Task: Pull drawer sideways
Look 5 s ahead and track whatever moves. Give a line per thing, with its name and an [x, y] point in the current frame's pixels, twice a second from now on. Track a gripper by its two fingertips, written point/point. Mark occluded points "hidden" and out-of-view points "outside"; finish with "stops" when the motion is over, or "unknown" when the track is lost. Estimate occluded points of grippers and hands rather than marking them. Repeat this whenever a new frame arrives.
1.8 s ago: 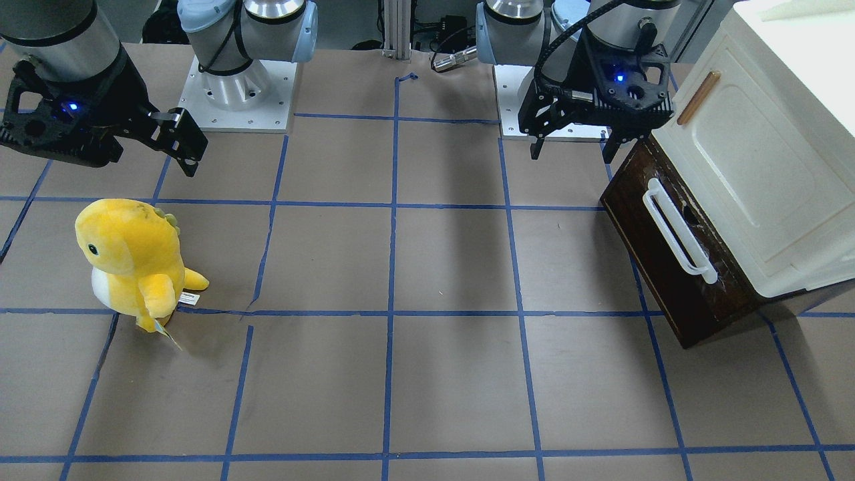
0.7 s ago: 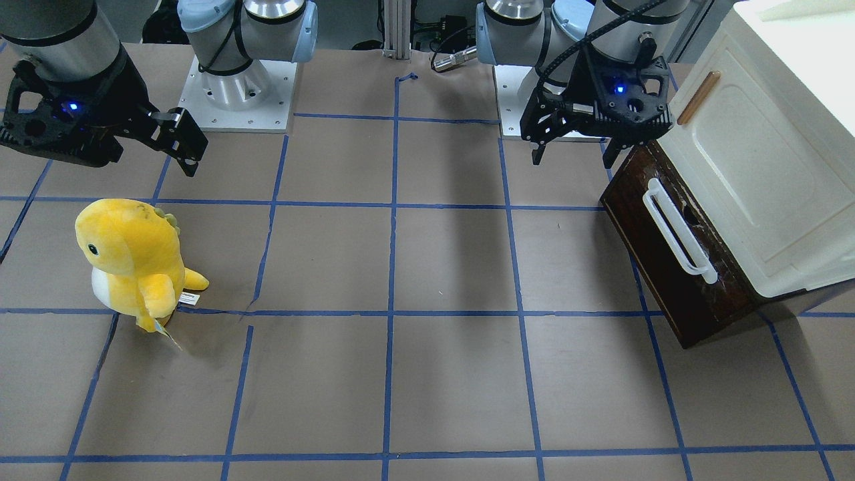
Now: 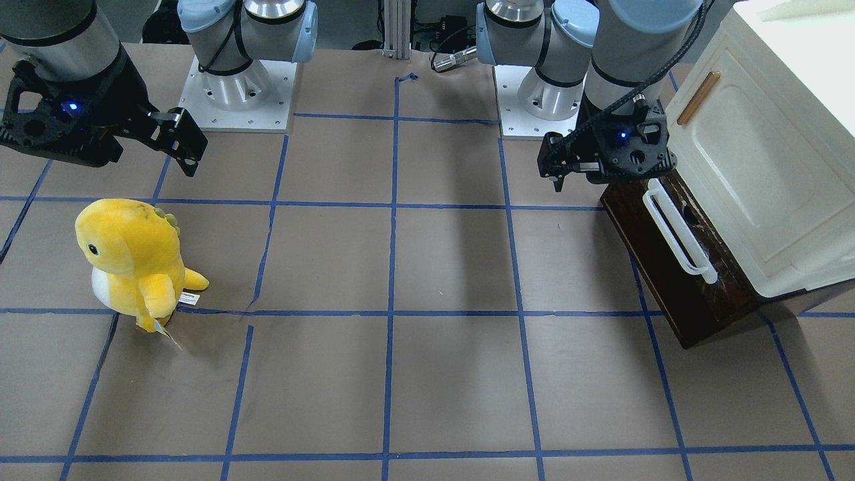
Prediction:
robot's left gripper: [623, 180]/[561, 189] [666, 192]/[607, 208] [670, 210]/[618, 230] [683, 217]/[631, 234] [711, 218]/[661, 238] [701, 228]/[654, 244] [683, 221]/[644, 246] [683, 214]/[648, 237] [686, 212]/[653, 236] stops

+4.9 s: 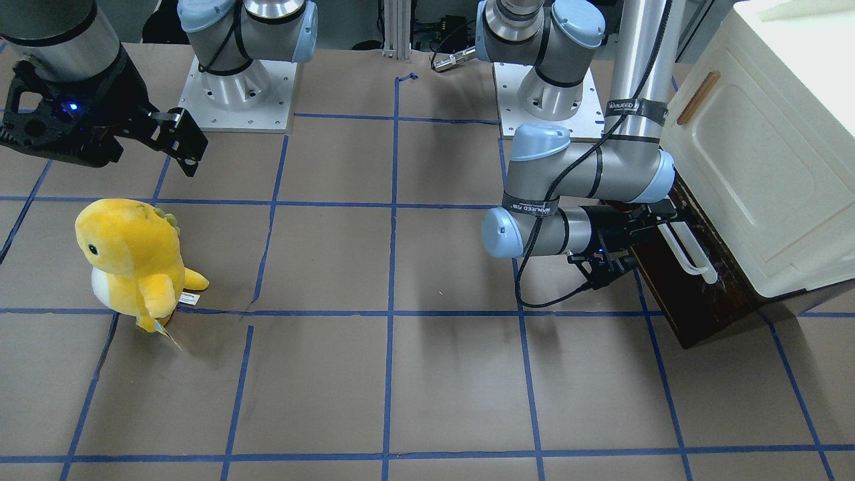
dark brown drawer with white handle: [739, 220] [739, 220] [739, 220] [739, 220] [738, 221] [736, 222] [734, 223] [731, 224] [727, 225] stops
robot's left gripper: [682, 215]/[658, 232] [679, 215]/[659, 231] [677, 218]/[662, 229] [673, 221]/[666, 226] [673, 222]/[666, 227] [671, 225]/[664, 230] [668, 227]/[662, 232] [661, 230]/[655, 235] [657, 233]/[651, 238] [654, 235]/[647, 240] [643, 241]/[639, 244]

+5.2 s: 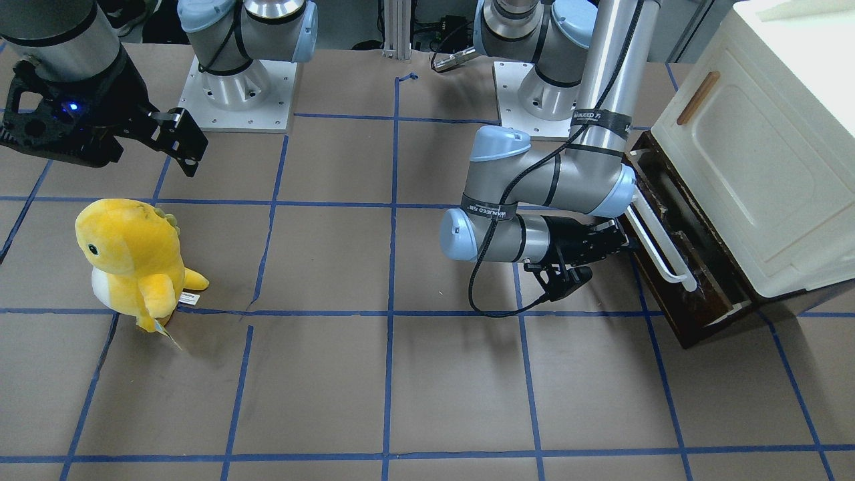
dark brown drawer with white handle: [720, 226] [720, 226] [720, 226] [720, 226] [719, 226] [718, 227] [716, 229] [712, 230] [708, 231] stops
robot's left gripper: [637, 244]/[637, 244] [636, 244]/[635, 245] [656, 228]/[630, 247] [663, 222]/[638, 241] [657, 229]/[649, 236] [655, 232]/[648, 237] [652, 236]/[645, 241] [645, 238]/[639, 243] [642, 240]/[635, 245] [639, 241]/[632, 246] [635, 243]/[629, 248]

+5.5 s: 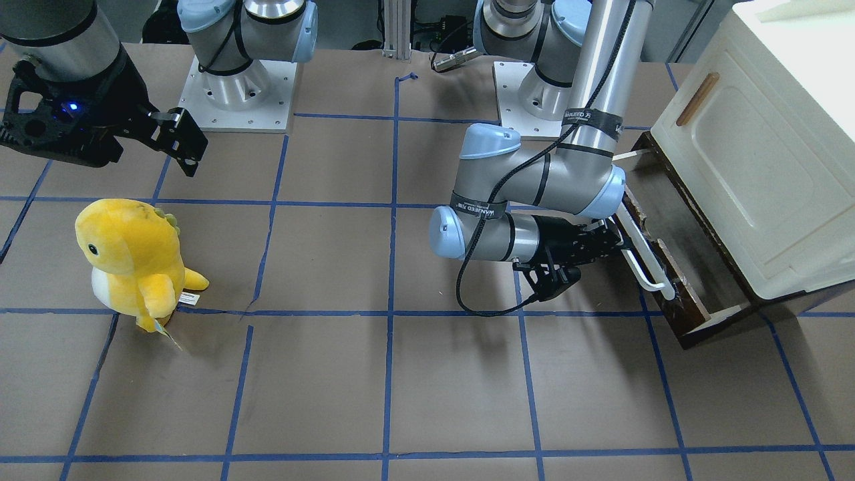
dark brown drawer with white handle: [699, 232] [695, 234] [692, 235] [689, 236] [687, 237] [685, 237] [682, 237] stops
robot's left gripper: [633, 244]/[626, 249] [629, 246]/[622, 251] [625, 247]/[618, 252] [622, 248]/[616, 253] [620, 250]/[614, 255] [618, 250]/[612, 255] [614, 250]/[608, 256] [609, 254]/[603, 259] [603, 256]/[600, 258] [598, 243]/[578, 253] [567, 232]/[514, 243]

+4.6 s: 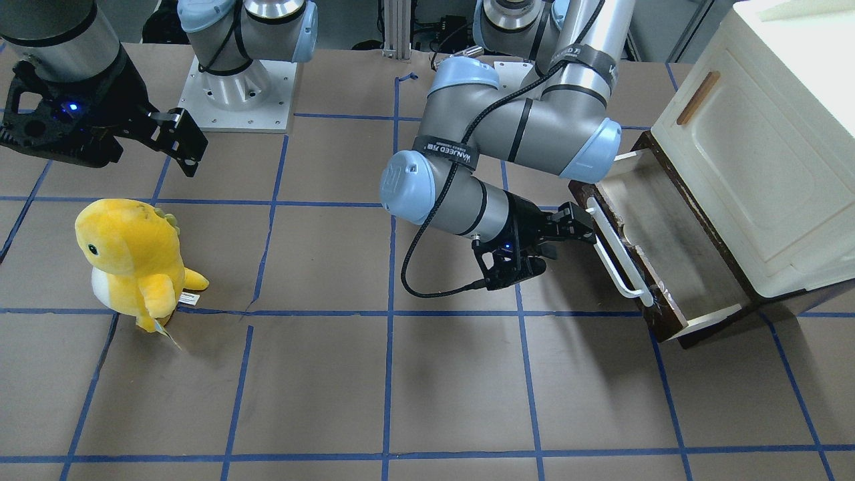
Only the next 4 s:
robot's left gripper: [592, 240]/[561, 253] [566, 223]/[509, 231] [595, 183]/[530, 177] [600, 168]/[534, 160] [596, 166]/[528, 156] [594, 165]/[524, 154] [594, 163]/[525, 154] [598, 162]/[528, 154] [603, 162]/[532, 156]

